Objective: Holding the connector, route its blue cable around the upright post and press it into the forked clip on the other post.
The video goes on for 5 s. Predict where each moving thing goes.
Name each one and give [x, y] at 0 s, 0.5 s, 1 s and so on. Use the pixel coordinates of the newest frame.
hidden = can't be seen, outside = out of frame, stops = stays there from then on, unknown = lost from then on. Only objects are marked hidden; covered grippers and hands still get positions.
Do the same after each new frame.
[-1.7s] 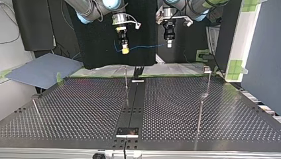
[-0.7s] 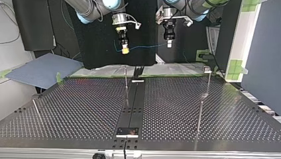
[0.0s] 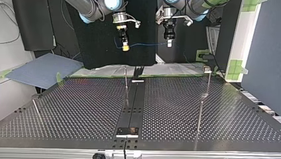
thin blue cable: [157, 44] [157, 44] [157, 44] [156, 49] [156, 57] [161, 67] [171, 77] [184, 87] [192, 101] [193, 106] [193, 112]
robot's left gripper: [169, 45] [169, 45] [169, 45] [169, 48] [172, 58] [180, 70] [194, 77] [222, 91] [234, 105] [241, 121] [244, 124]
robot's right gripper: [126, 47] [126, 47] [126, 47] [125, 49] [120, 61] [121, 73] [125, 82] [135, 88] [136, 97] [138, 104] [138, 106]

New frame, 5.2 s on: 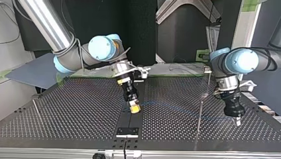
thin blue cable: [193, 114] [189, 115] [186, 117] [182, 119] [179, 114] [176, 108] [174, 107] [171, 105] [168, 98] [168, 94] [169, 89]
robot's left gripper: [239, 124] [223, 122] [214, 120] [210, 116] [207, 115] [203, 115] stops
robot's right gripper: [136, 107] [129, 109] [126, 108] [128, 102] [128, 97] [125, 90] [119, 84] [109, 79] [108, 67] [109, 53] [108, 46]

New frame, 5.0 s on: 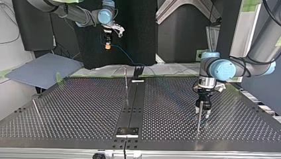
thin blue cable: [169, 89] [169, 89] [172, 88] [173, 88] [174, 87] [174, 87] [175, 87] [175, 87] [174, 87] stops
robot's left gripper: [203, 114] [203, 114] [204, 114] [205, 115] [205, 114] [206, 112] [209, 104] [220, 97] [239, 107] [254, 121] [246, 119]
robot's right gripper: [108, 46] [110, 47] [111, 52] [110, 51] [108, 52] stops

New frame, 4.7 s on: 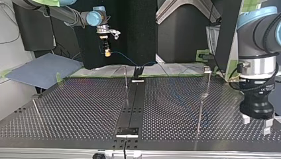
robot's left gripper: [258, 127] [232, 109] [217, 96] [217, 87] [219, 81] [219, 82] [221, 85] [197, 78] [182, 85] [170, 88] [175, 94]

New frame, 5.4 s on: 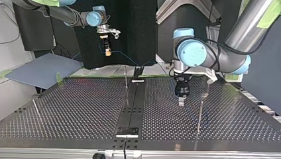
robot's left gripper: [183, 101] [185, 106] [188, 112] [182, 110] [179, 102] [174, 94] [170, 84] [165, 81] [159, 75] [155, 72] [152, 69]

